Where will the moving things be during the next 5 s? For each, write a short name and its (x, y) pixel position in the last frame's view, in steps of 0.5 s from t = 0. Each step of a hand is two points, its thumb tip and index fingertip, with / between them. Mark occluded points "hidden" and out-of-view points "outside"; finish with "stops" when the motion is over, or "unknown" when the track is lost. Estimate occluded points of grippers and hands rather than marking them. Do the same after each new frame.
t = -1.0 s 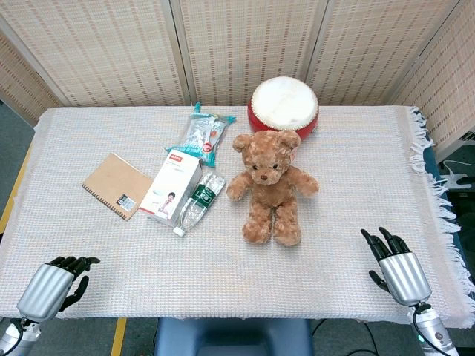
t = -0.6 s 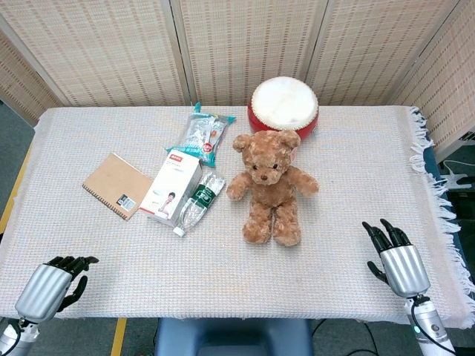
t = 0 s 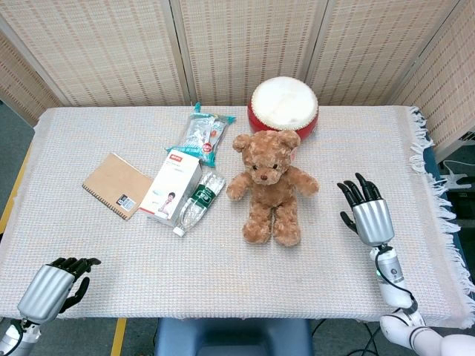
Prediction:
right robot hand: (341, 212)/(338, 183) (311, 200)/(306, 174) (307, 194)/(301, 167) (305, 194)/(301, 169) (309, 192)/(305, 169) (309, 194)/(306, 174) (307, 194)/(304, 172) (309, 194)/(306, 171) (312, 192)/(309, 169) (321, 200)/(318, 174) (335, 208)/(331, 175)

